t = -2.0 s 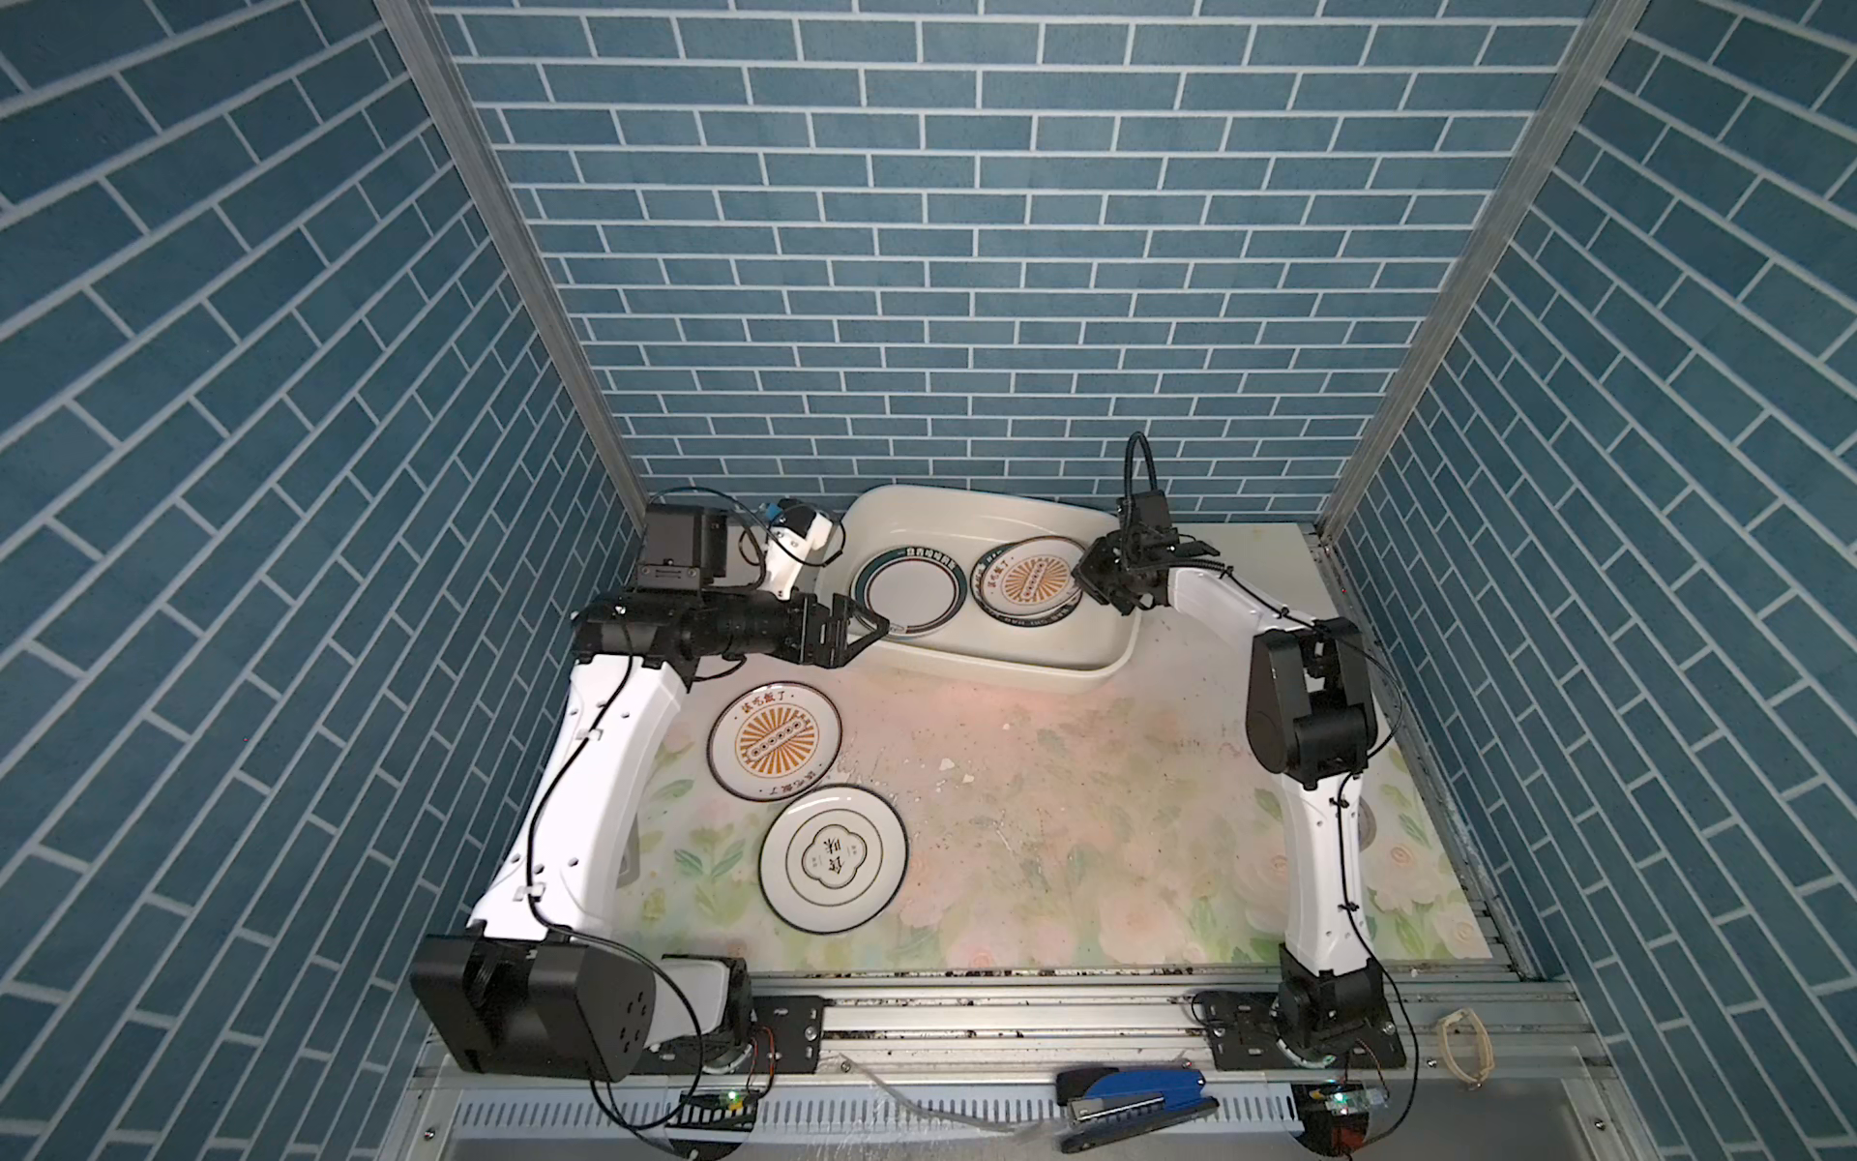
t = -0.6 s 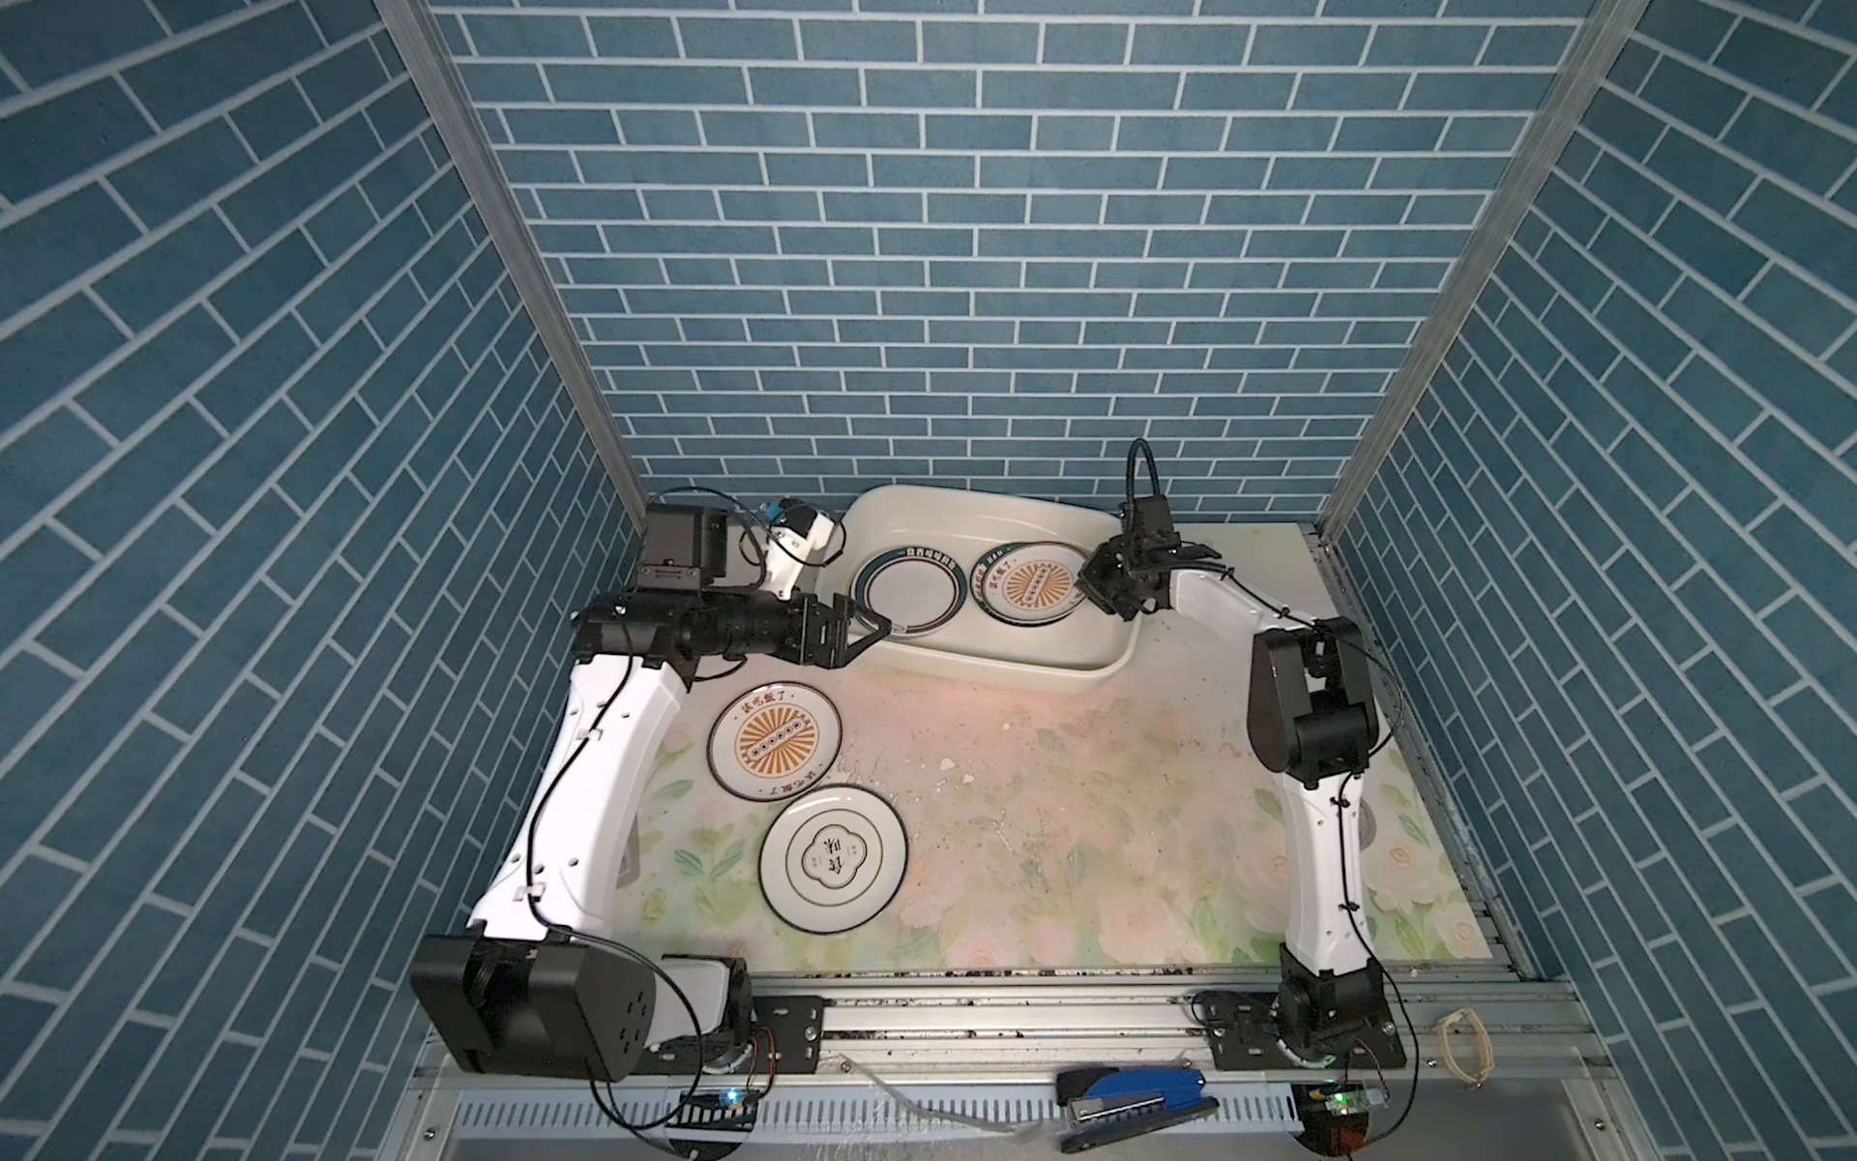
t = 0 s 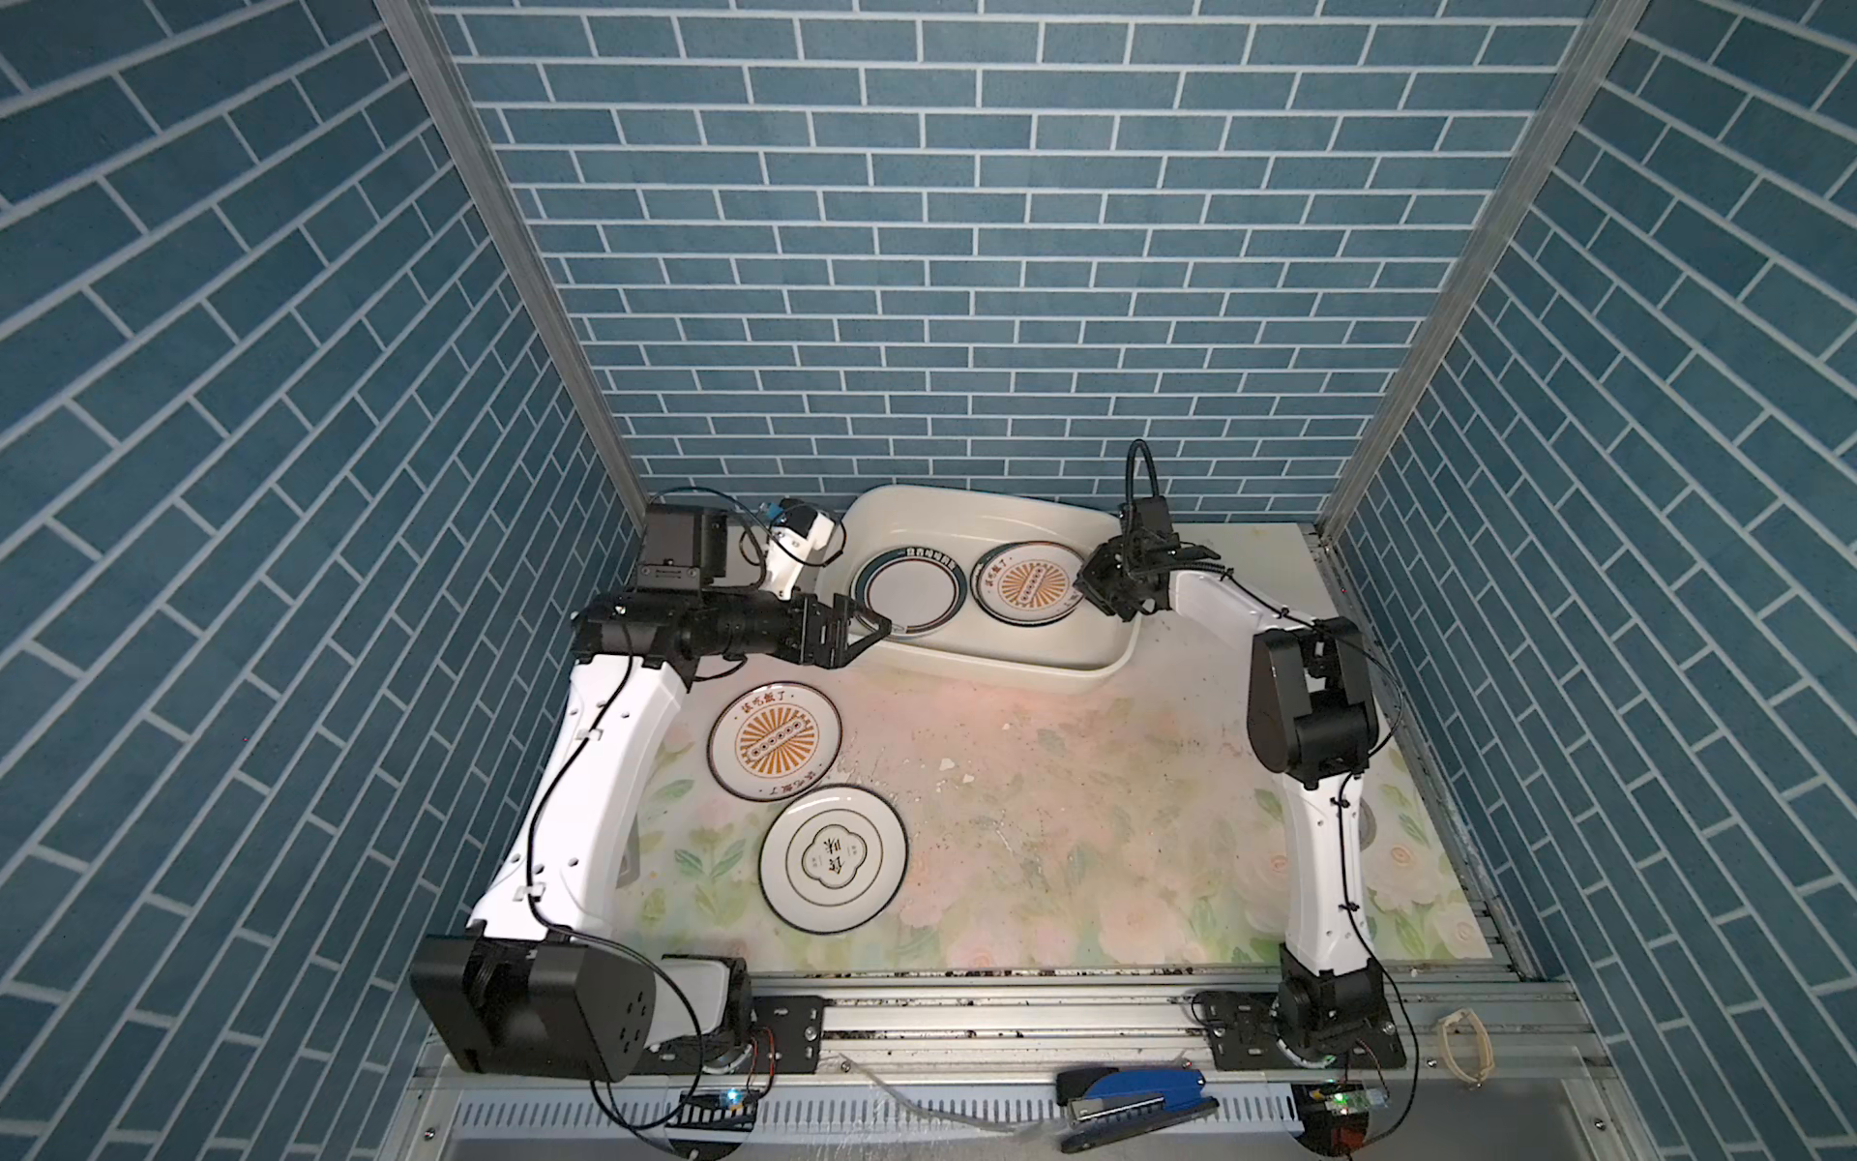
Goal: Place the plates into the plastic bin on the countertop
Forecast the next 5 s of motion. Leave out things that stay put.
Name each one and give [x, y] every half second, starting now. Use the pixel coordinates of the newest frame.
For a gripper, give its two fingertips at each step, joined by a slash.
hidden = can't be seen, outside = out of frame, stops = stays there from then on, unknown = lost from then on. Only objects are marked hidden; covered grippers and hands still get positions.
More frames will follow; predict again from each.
robot's left gripper: [834, 614]/[888, 626] [834, 614]/[888, 626] [825, 612]/[882, 627] [800, 611]/[865, 625] [787, 674]/[835, 716] [767, 688]/[826, 737] [784, 686]/[844, 728] [792, 687]/[851, 727] [797, 687]/[854, 728] [799, 687]/[856, 728] [793, 672]/[855, 710]
robot's right gripper: [1077, 583]/[1087, 592] [1077, 582]/[1087, 592] [1081, 524]/[1092, 533] [1005, 735]/[1021, 737] [937, 814]/[955, 813] [905, 831]/[924, 831] [892, 831]/[909, 831] [892, 837]/[905, 838] [894, 840]/[903, 840] [892, 839]/[895, 839] [906, 833]/[908, 833]

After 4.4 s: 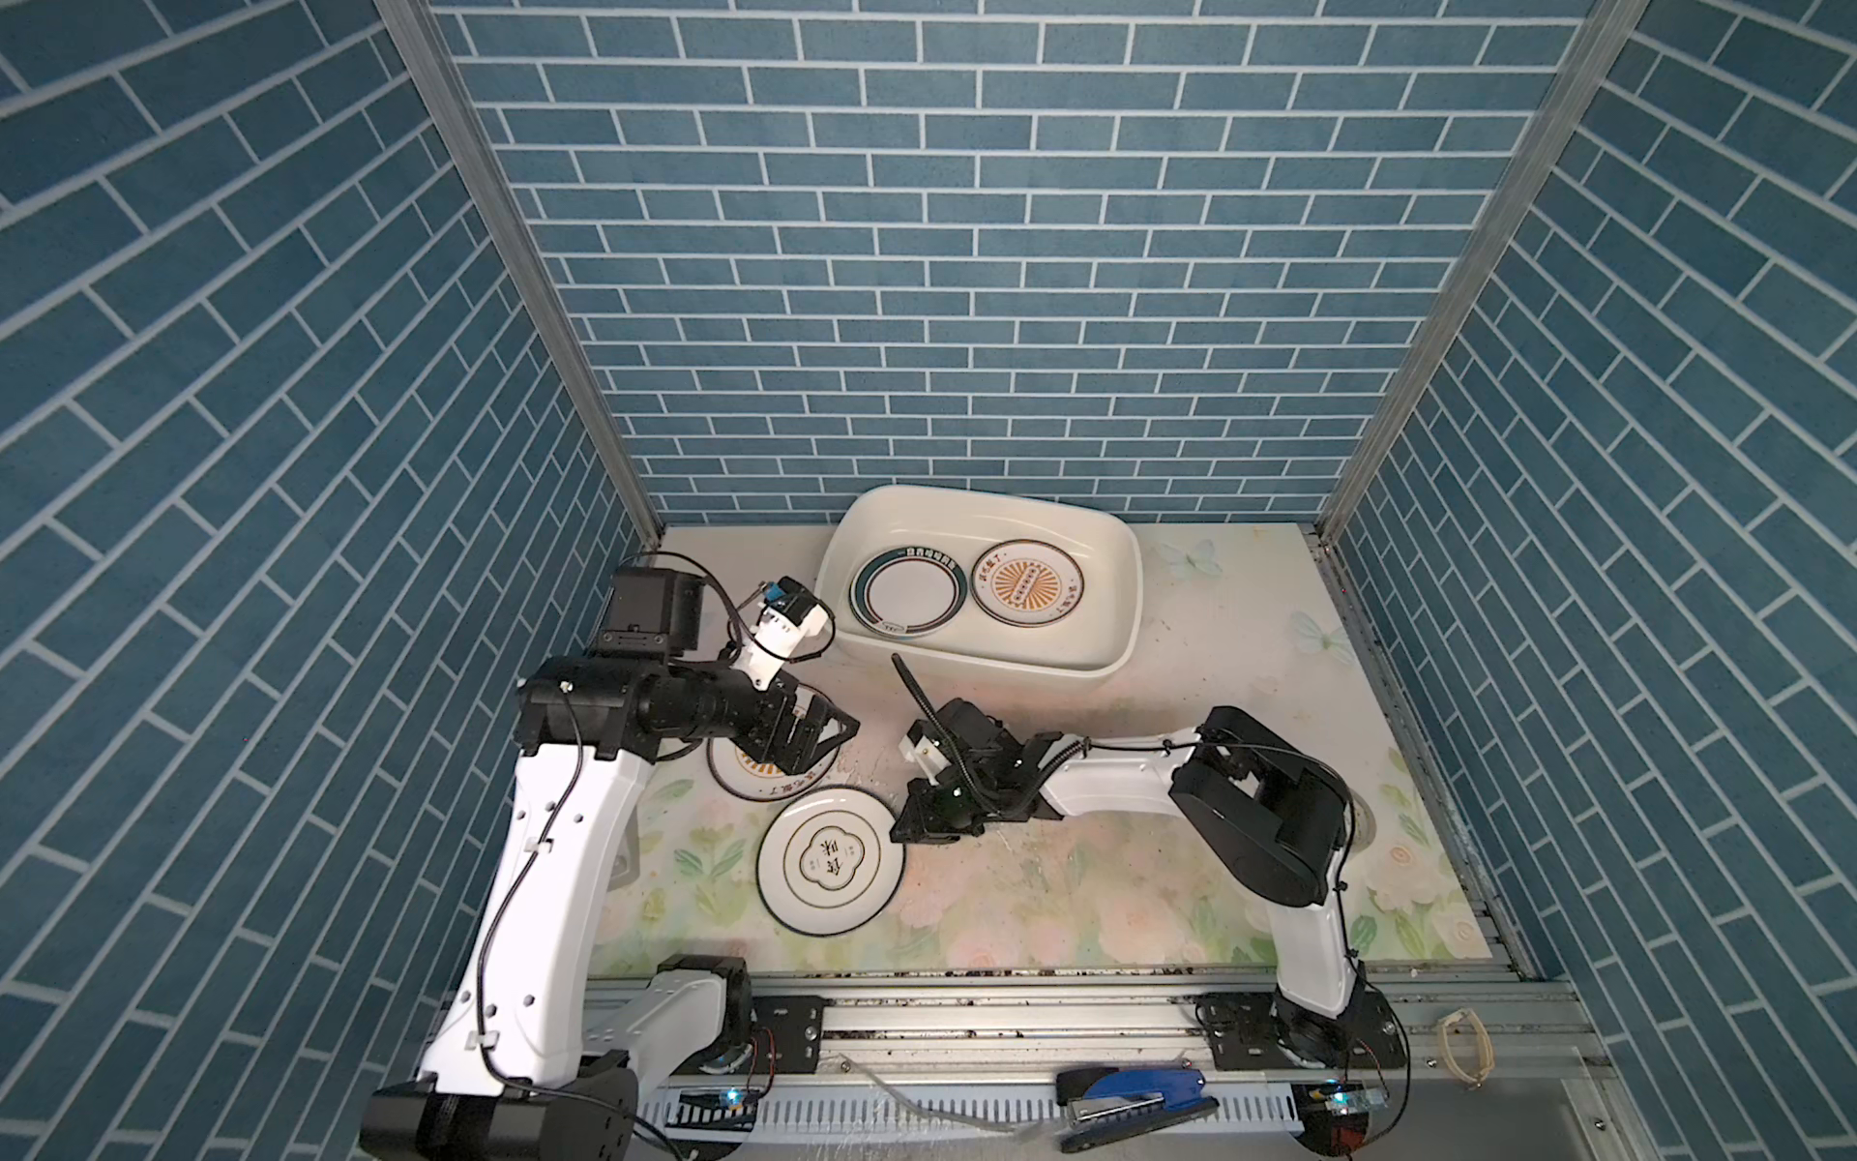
white plate with black characters: [830, 859] [850, 841] [869, 822] [899, 779] [942, 709] [966, 657] [974, 645] [977, 642] [981, 641] [981, 580] [994, 572]
robot's left gripper: [799, 687]/[856, 728] [798, 682]/[857, 721] [763, 619]/[837, 646] [770, 608]/[840, 622] [826, 639]/[876, 635] [879, 645]/[916, 641] [908, 637]/[926, 635] [915, 636]/[920, 635] [919, 628]/[922, 627] [922, 572]/[925, 572] [944, 566]/[947, 565]
robot's right gripper: [892, 839]/[896, 839] [901, 837]/[904, 837] [929, 805]/[931, 805] [960, 764]/[962, 765] [1015, 698]/[1017, 698] [1038, 649]/[1040, 650] [1044, 642]/[1045, 643] [1046, 643]/[1048, 643] [1048, 634]/[1061, 642] [1127, 591]/[1142, 603] [1142, 622]/[1157, 635]

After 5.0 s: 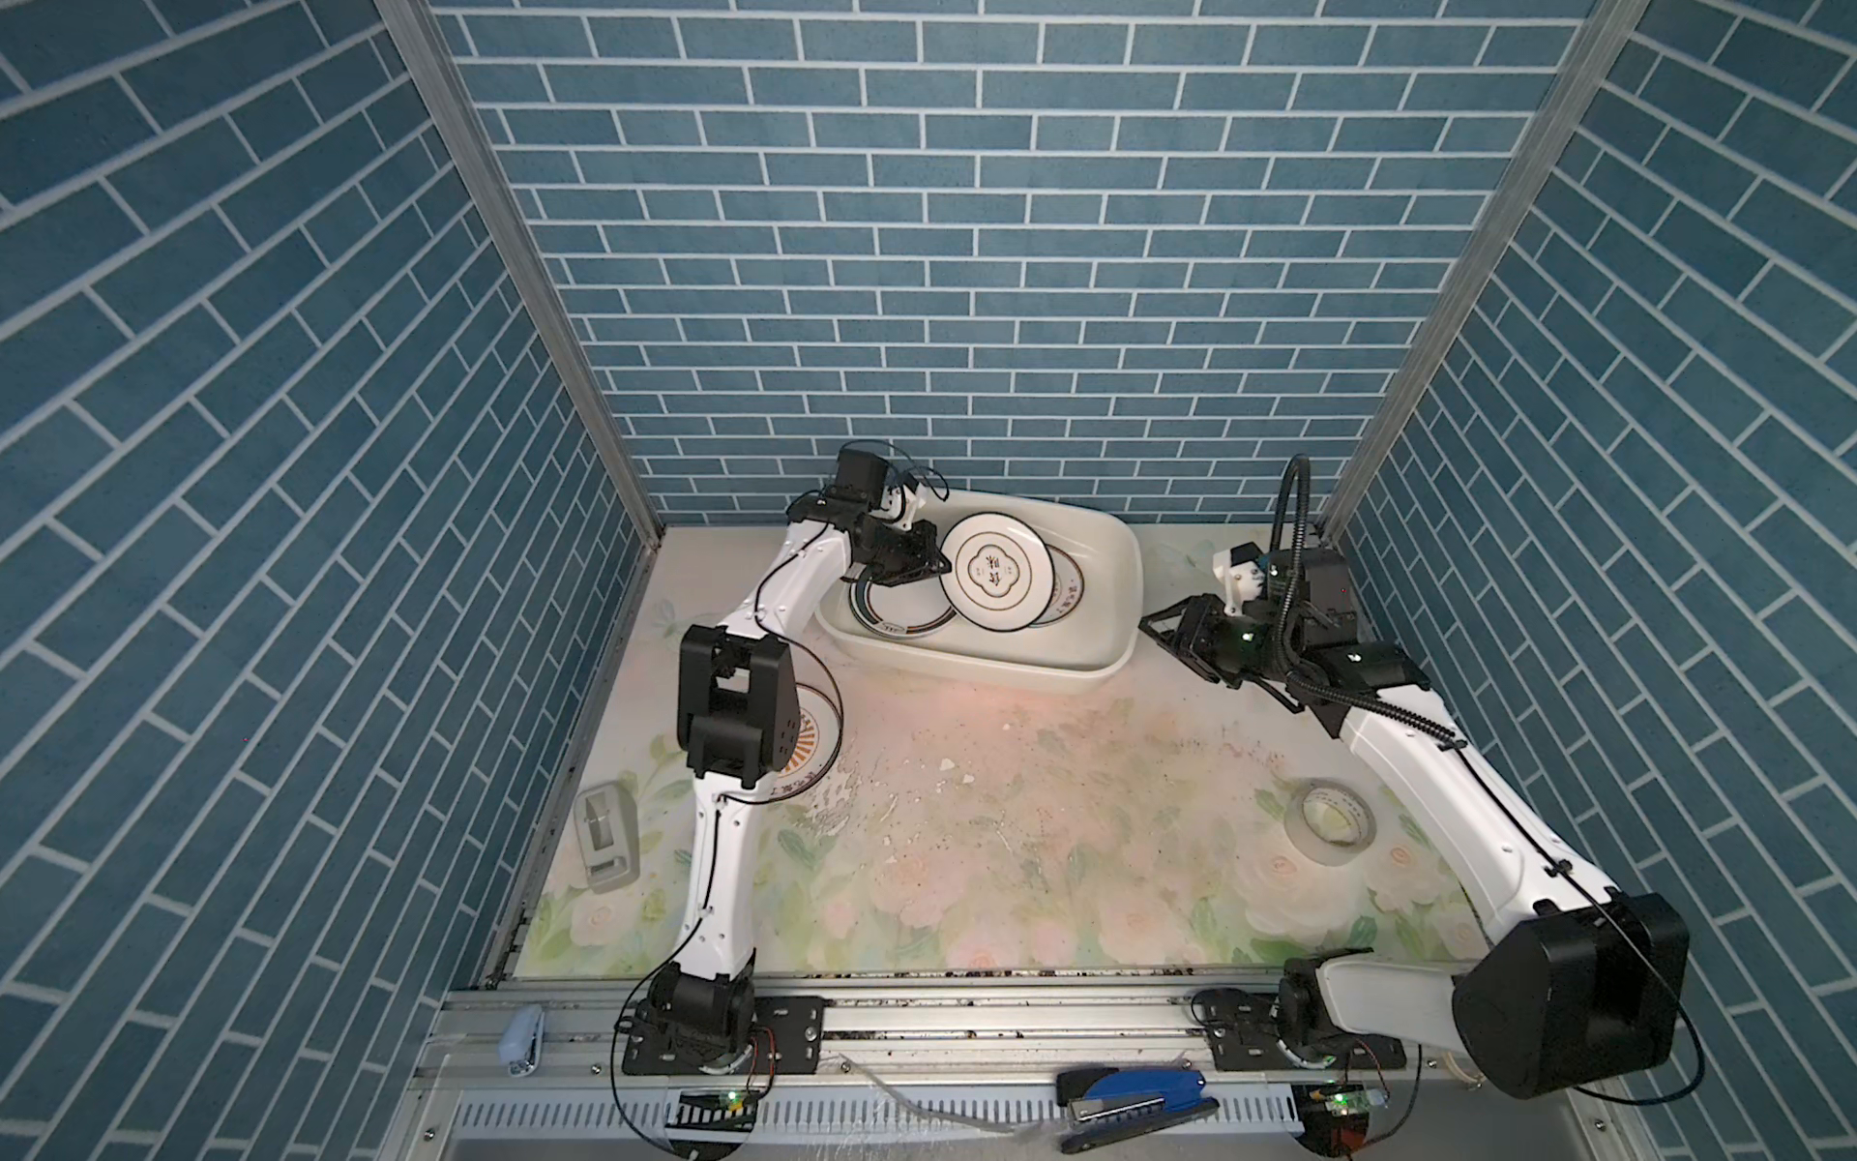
robot's left gripper: [947, 566]/[950, 565] [967, 564]/[970, 563] [974, 565]/[977, 564] [975, 565]/[979, 564] [973, 574]/[983, 570] [970, 577]/[987, 568] [968, 577]/[989, 567] [966, 573]/[991, 561] [835, 461]/[898, 461] [720, 654]/[791, 665] [730, 665]/[798, 678]
robot's right gripper: [1142, 622]/[1158, 636] [1149, 629]/[1164, 643] [1148, 630]/[1163, 644] [1144, 634]/[1160, 649] [1144, 633]/[1159, 648] [1142, 630]/[1156, 645] [1140, 632]/[1154, 647] [1140, 630]/[1155, 645] [1045, 609]/[1065, 620] [894, 709]/[919, 712] [845, 728]/[867, 733]

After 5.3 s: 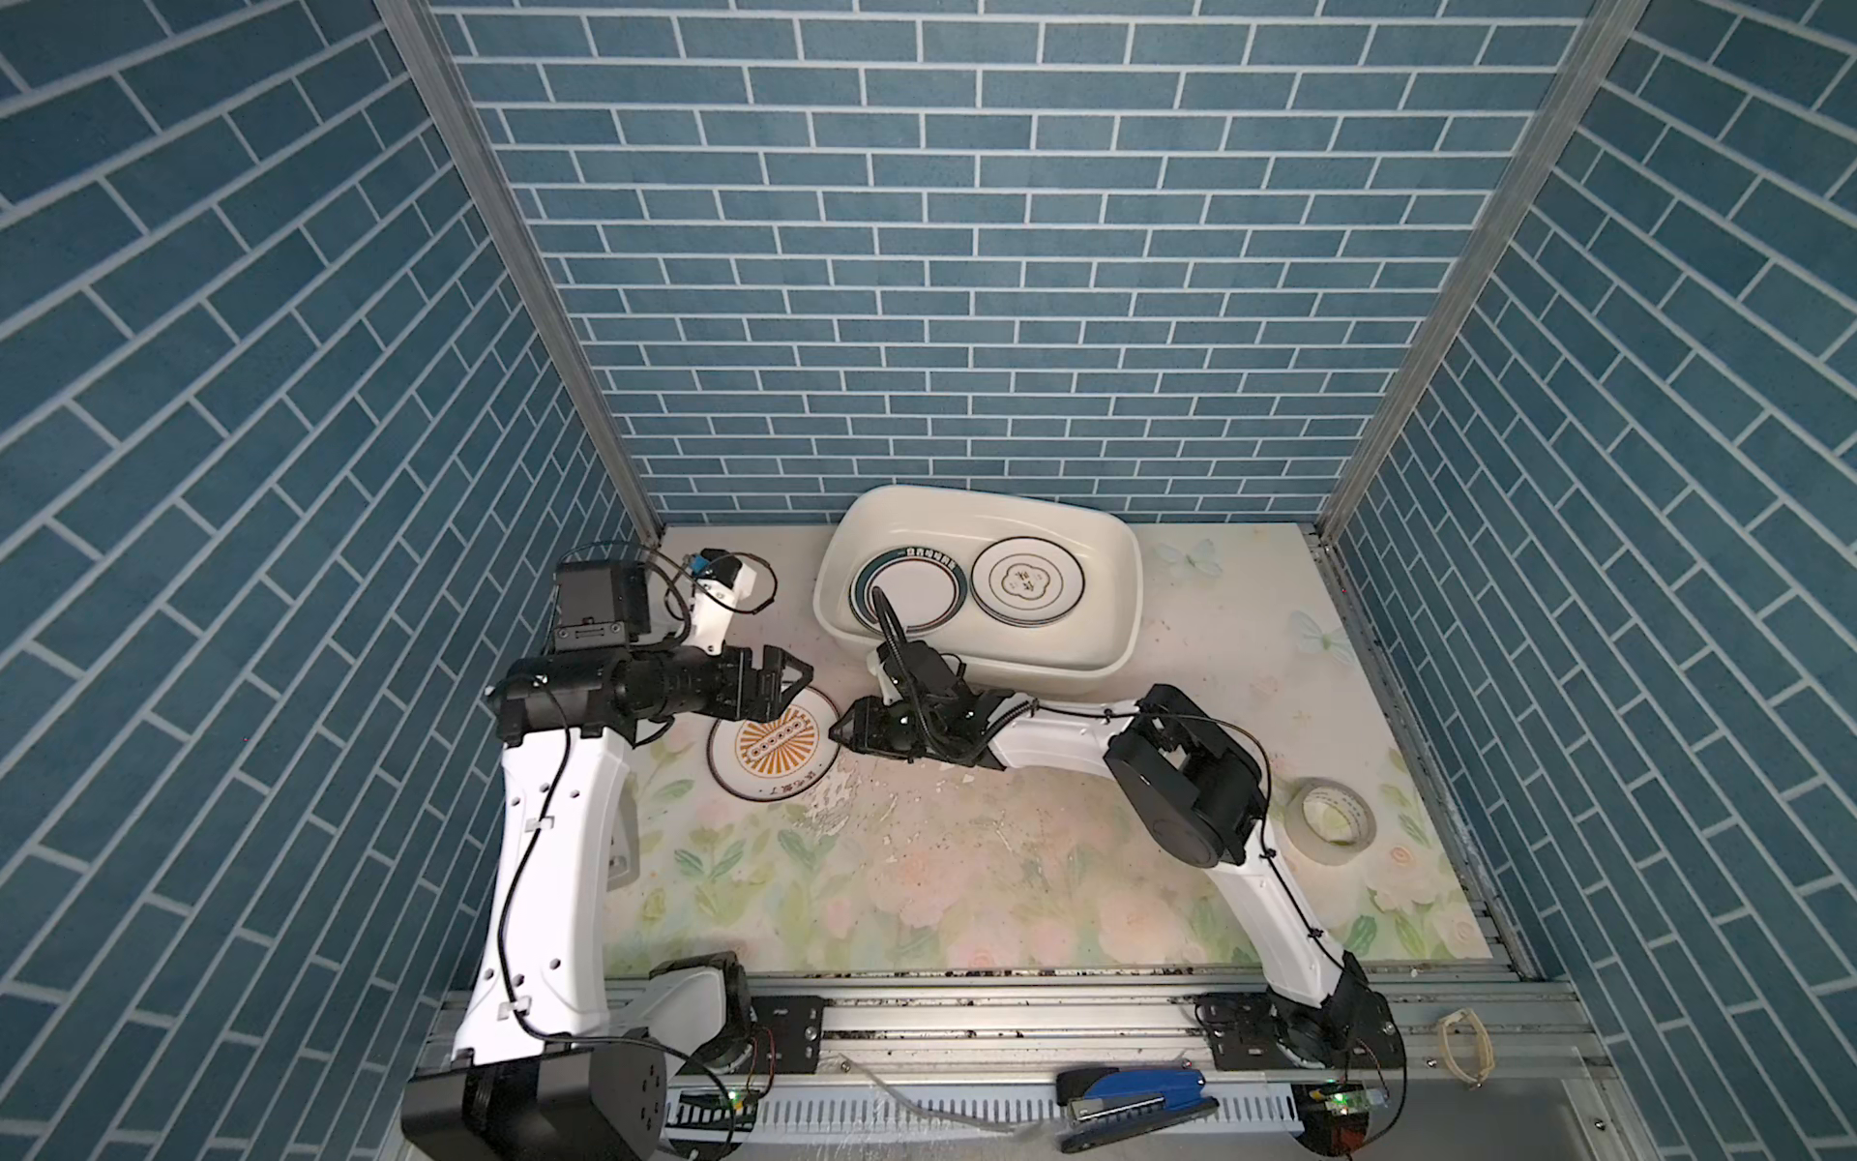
orange sunburst plate: [775, 740] [775, 740] [773, 742] [769, 746] [772, 733] [775, 720] [819, 683] [952, 634] [1040, 618] [1043, 613] [1039, 601]
robot's left gripper: [746, 662]/[810, 673] [760, 657]/[820, 667] [769, 659]/[825, 666] [770, 657]/[826, 664] [761, 636]/[823, 643] [729, 573]/[800, 579] [747, 557]/[815, 562] [849, 532]/[908, 544] [891, 550]/[939, 550] [941, 592]/[979, 589] [972, 598]/[992, 595]
robot's right gripper: [828, 735]/[849, 739] [821, 743]/[838, 747] [820, 742]/[831, 745] [823, 740]/[825, 741] [833, 744]/[835, 745] [833, 718]/[835, 718] [884, 674]/[886, 674] [1036, 628]/[1037, 629] [1106, 626]/[1108, 628] [1111, 619]/[1112, 621] [1104, 610]/[1106, 611]

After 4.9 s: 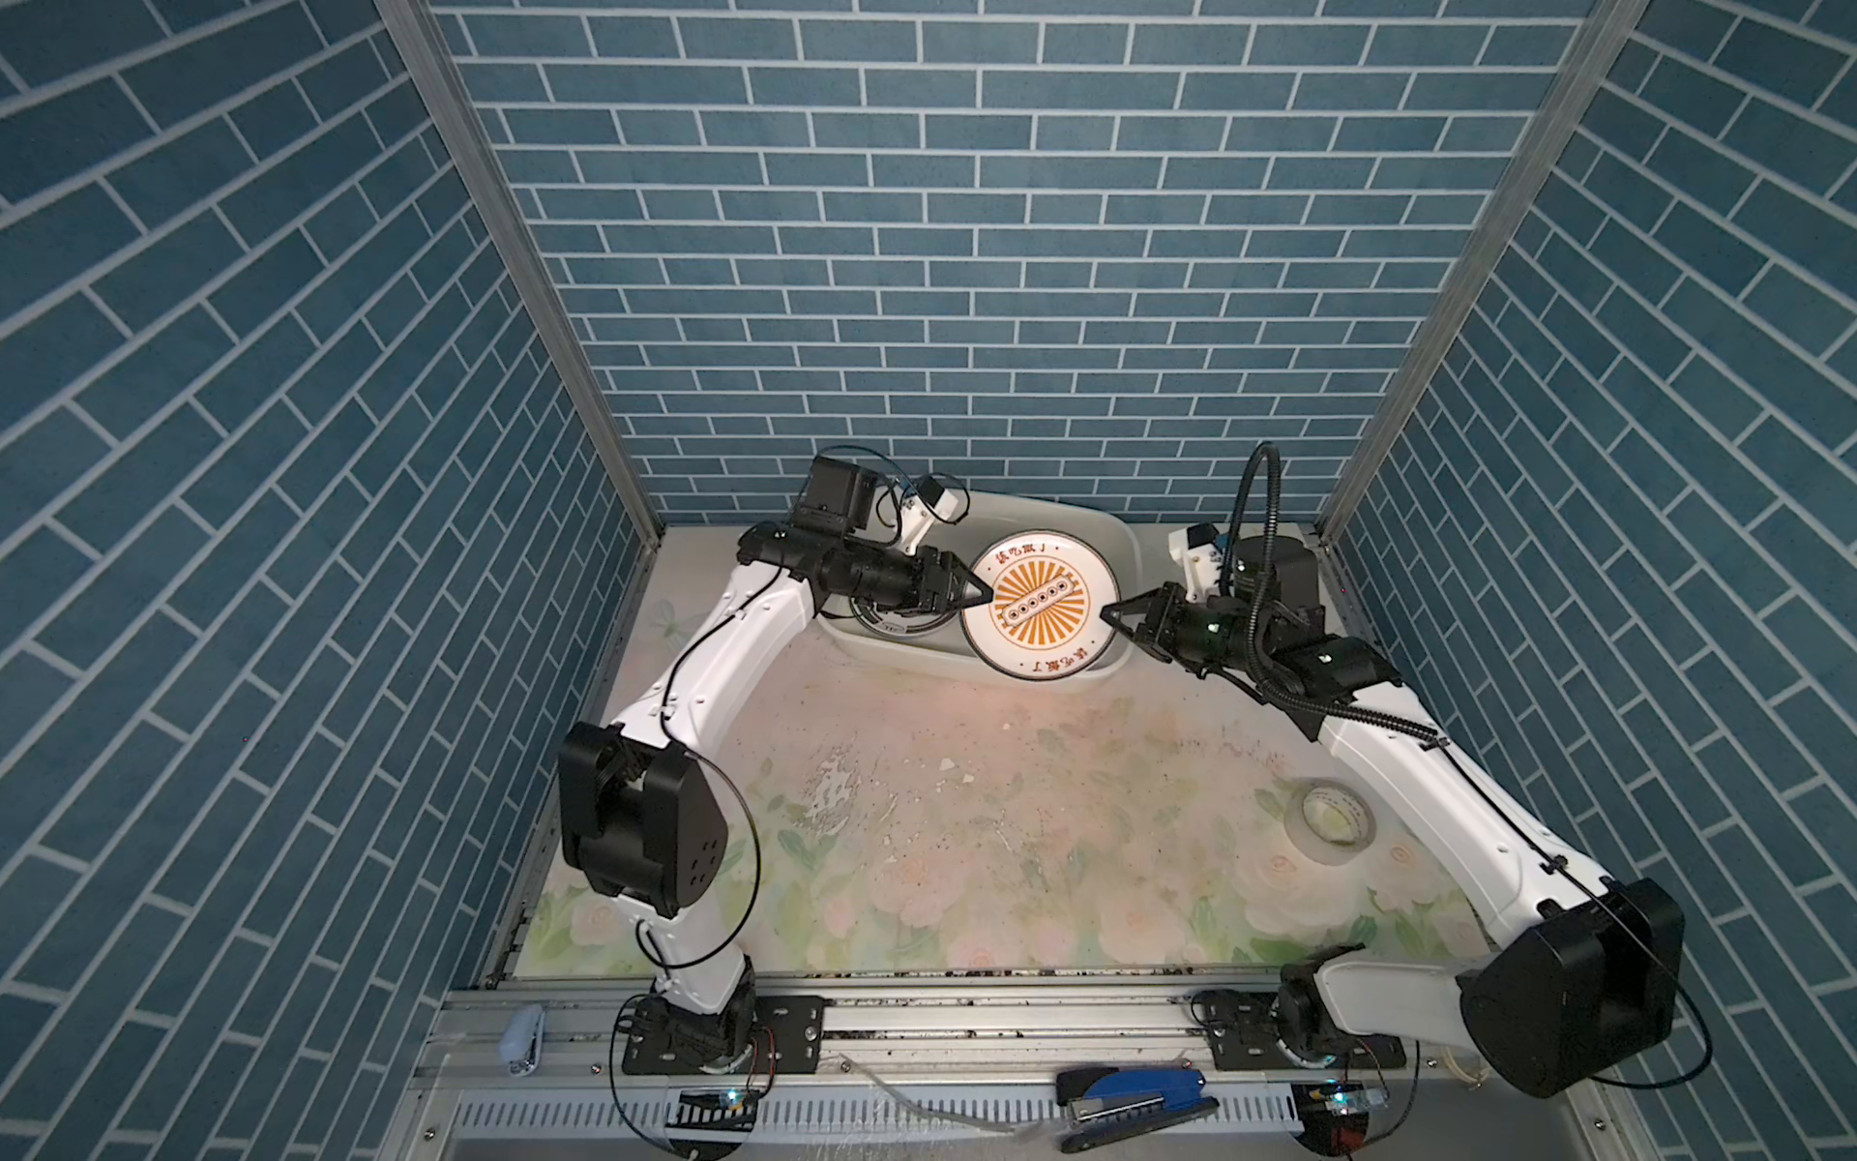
orange sunburst plate: [1039, 604] [1039, 592] [1042, 589] [1044, 589] [1039, 586] [1034, 583] [1028, 578] [1013, 557] stops
robot's left gripper: [968, 597]/[991, 595] [977, 592]/[991, 590] [982, 591]/[987, 590] [987, 588]/[989, 587] [985, 576]/[988, 576] [983, 559]/[987, 558] stops
robot's right gripper: [1106, 611]/[1107, 612] [1105, 599]/[1106, 600] [1105, 598]/[1106, 599] [1104, 594]/[1112, 600] [1127, 580]/[1137, 591] [1180, 598]/[1191, 610] [1195, 633]/[1206, 646] [1195, 645]/[1207, 659] stops

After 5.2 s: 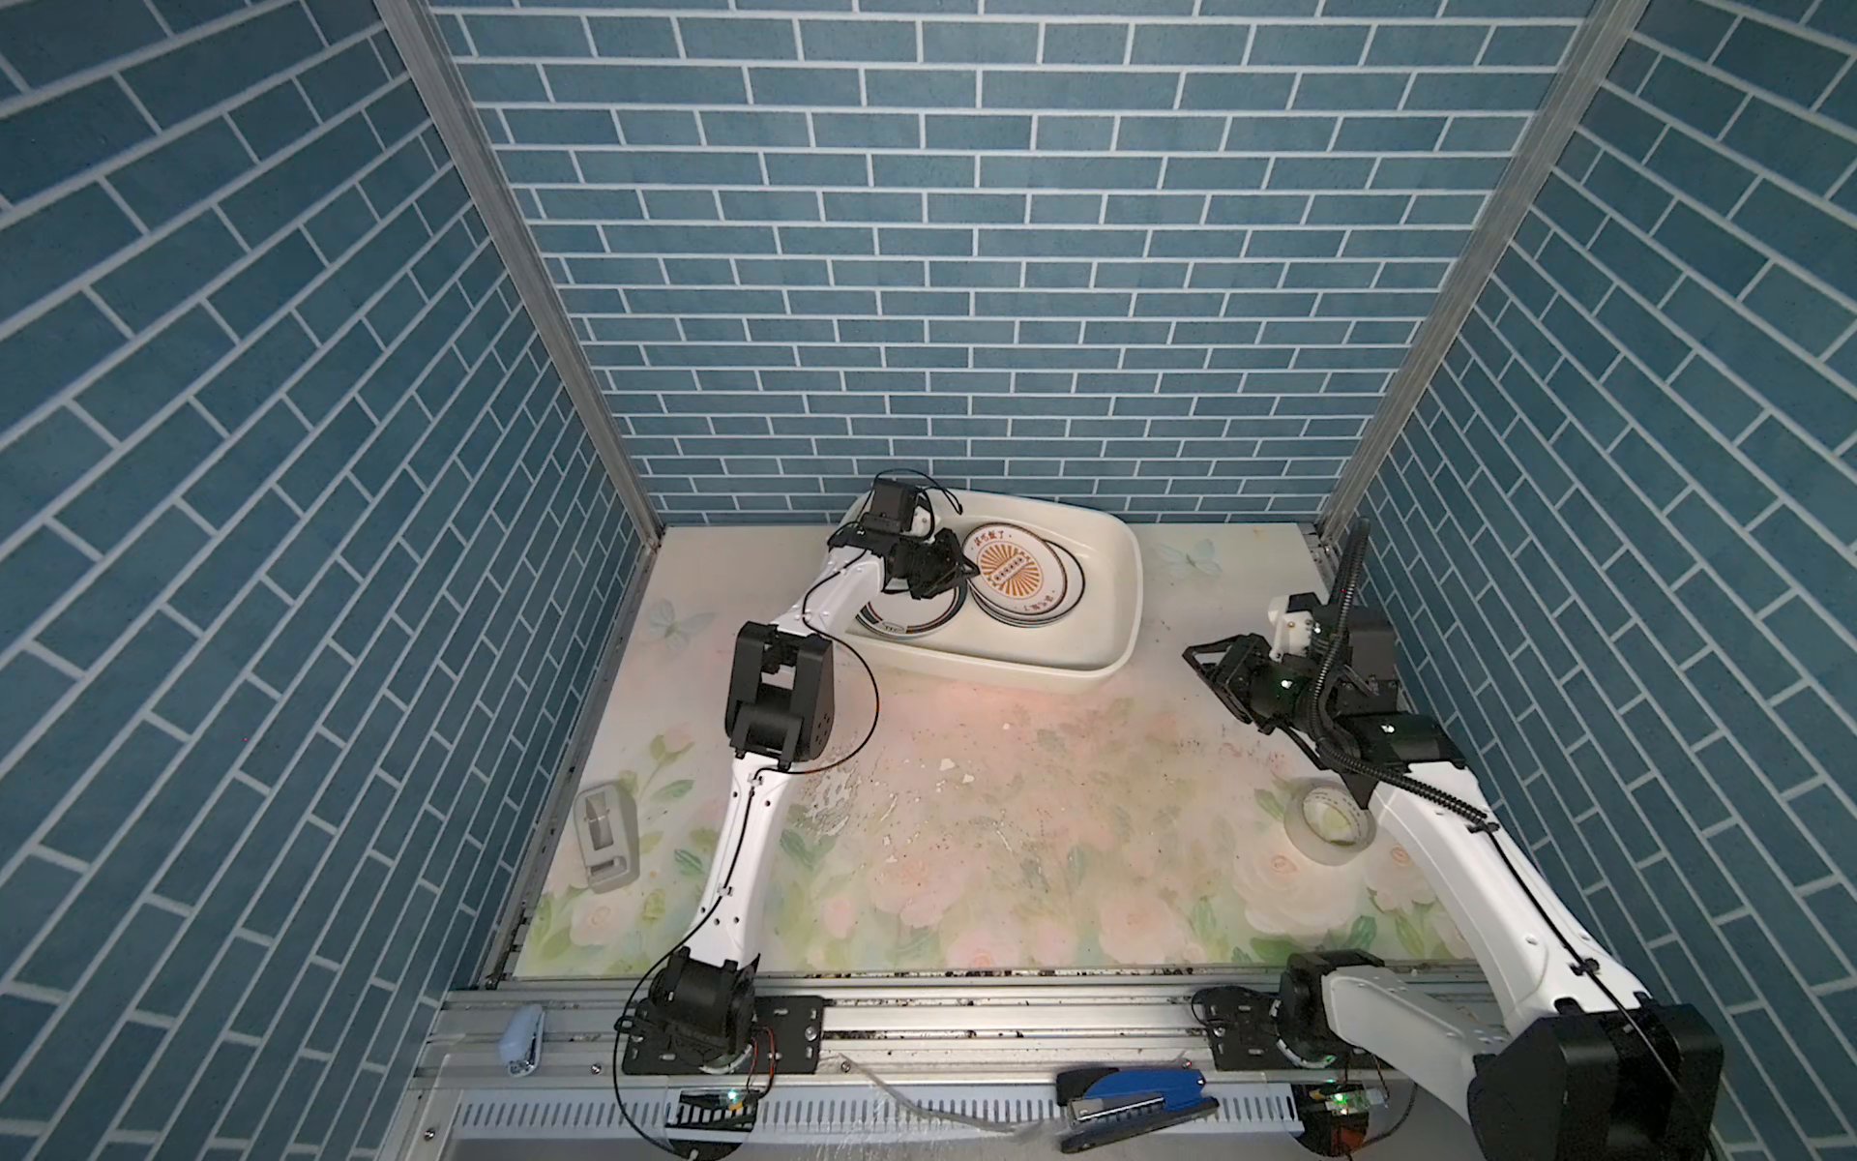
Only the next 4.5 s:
robot's left gripper: [974, 572]/[979, 568] [974, 577]/[984, 569] [976, 589]/[992, 576] [975, 597]/[1000, 578] [982, 594]/[1009, 575] [980, 602]/[1008, 582] [962, 541]/[1003, 522] [832, 552]/[904, 558] [712, 703]/[784, 693] [705, 688]/[775, 680]
robot's right gripper: [1188, 652]/[1200, 667] [1187, 656]/[1198, 671] [1187, 655]/[1199, 669] [1186, 654]/[1198, 669] [1187, 655]/[1199, 670] [1187, 655]/[1199, 669] [1202, 613]/[1230, 638] [1216, 603]/[1279, 627] [1223, 660]/[1290, 679] [1239, 663]/[1311, 676]

